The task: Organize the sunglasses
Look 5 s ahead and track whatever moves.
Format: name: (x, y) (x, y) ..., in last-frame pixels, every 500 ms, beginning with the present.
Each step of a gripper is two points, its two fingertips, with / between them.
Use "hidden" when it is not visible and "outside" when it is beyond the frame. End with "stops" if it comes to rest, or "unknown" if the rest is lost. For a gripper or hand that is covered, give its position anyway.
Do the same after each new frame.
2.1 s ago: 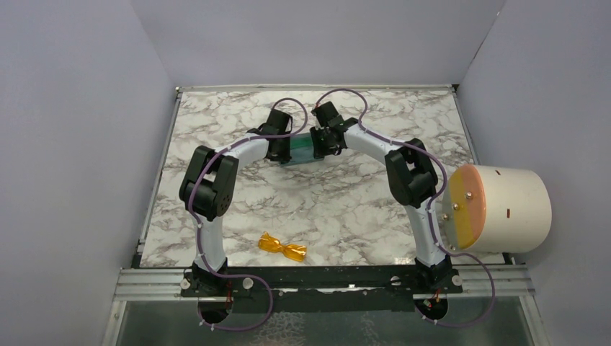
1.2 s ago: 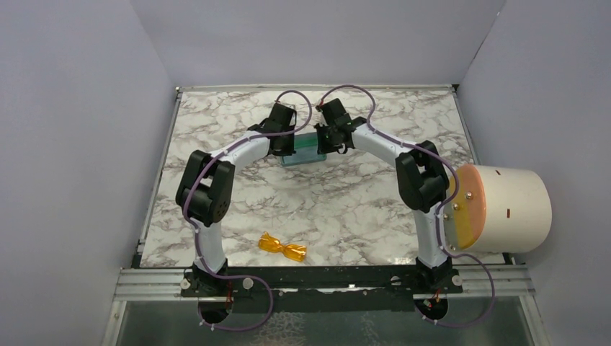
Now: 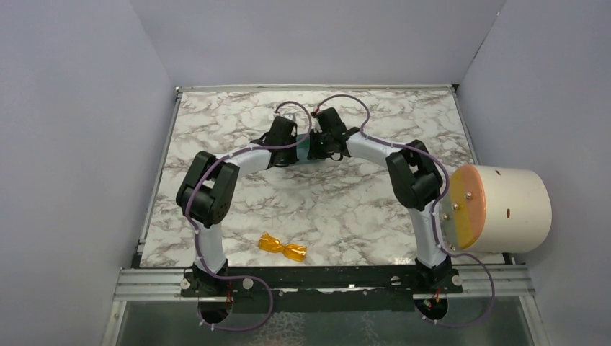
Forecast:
robot's left gripper: (295, 159)/(295, 159) (294, 160)/(294, 160) (294, 160)/(294, 160) (294, 160)/(294, 160) (294, 160)/(294, 160) (294, 160)/(294, 160) (294, 160)/(294, 160) (294, 160)/(295, 160) (294, 156)/(297, 156) (288, 136)/(292, 136) (281, 131)/(284, 131)
robot's right gripper: (308, 158)/(309, 158) (309, 157)/(309, 157) (310, 156)/(310, 155) (314, 155)/(315, 155) (318, 154)/(319, 154) (314, 149)/(315, 148) (317, 154)/(318, 154) (318, 155)/(319, 155) (316, 149)/(317, 148) (320, 151)/(322, 150) (327, 164)/(329, 164)

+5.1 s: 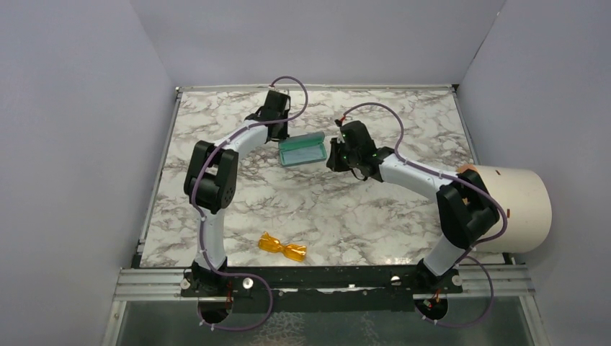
robot's left gripper: (280, 133)/(283, 134) (279, 147)/(282, 147) (277, 154)/(279, 154) (278, 159)/(281, 159) (278, 158)/(280, 158) (269, 161)/(272, 160) (264, 161)/(267, 160) (259, 160)/(262, 159) stops
robot's right gripper: (327, 164)/(329, 164) (323, 168)/(324, 168) (321, 167)/(323, 167) (314, 173)/(316, 172) (311, 197)/(319, 191) (298, 228)/(304, 217) (295, 249)/(299, 238) (287, 251)/(290, 240) (286, 254)/(289, 243) (283, 252)/(286, 241) (283, 249)/(285, 244)

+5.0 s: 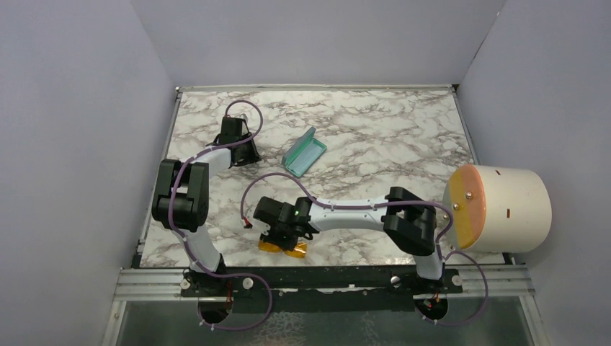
orange sunglasses: (283, 247) (283, 246) (284, 244) (285, 244) (285, 244) (285, 245) (285, 245) (286, 232) (295, 200) (306, 170) (315, 164)
robot's left gripper: (258, 159)/(260, 158) (258, 160)/(260, 159) (258, 160)/(261, 159) (258, 160)/(261, 159) (259, 160)/(261, 159) (259, 159)/(261, 158) (259, 159)/(262, 158) (259, 159)/(262, 158) (260, 159)/(263, 158) (268, 158)/(271, 157) (283, 156)/(286, 155)
robot's right gripper: (283, 248)/(285, 244) (284, 247)/(285, 244) (282, 242)/(284, 238) (285, 243)/(286, 239) (286, 245)/(287, 241) (285, 246)/(287, 241) (286, 243)/(287, 242) (284, 235)/(285, 233) (300, 200)/(301, 198) (305, 170)/(307, 169) (315, 165)/(317, 164)

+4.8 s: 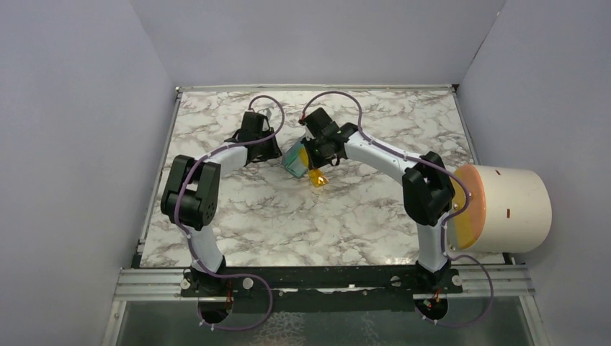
orange sunglasses: (312, 166) (317, 161) (316, 156) stops
robot's left gripper: (278, 154)/(281, 154) (289, 160)/(292, 159) (293, 167)/(296, 167) (294, 167)/(297, 167) stops
robot's right gripper: (312, 167)/(314, 166) (317, 162)/(319, 161) (315, 156)/(316, 156) (315, 154)/(317, 154) (314, 154)/(316, 153) (314, 155)/(315, 155) (314, 155)/(316, 155) (313, 153)/(315, 152) (313, 155)/(315, 154) (311, 156)/(318, 155) (312, 148)/(319, 147)

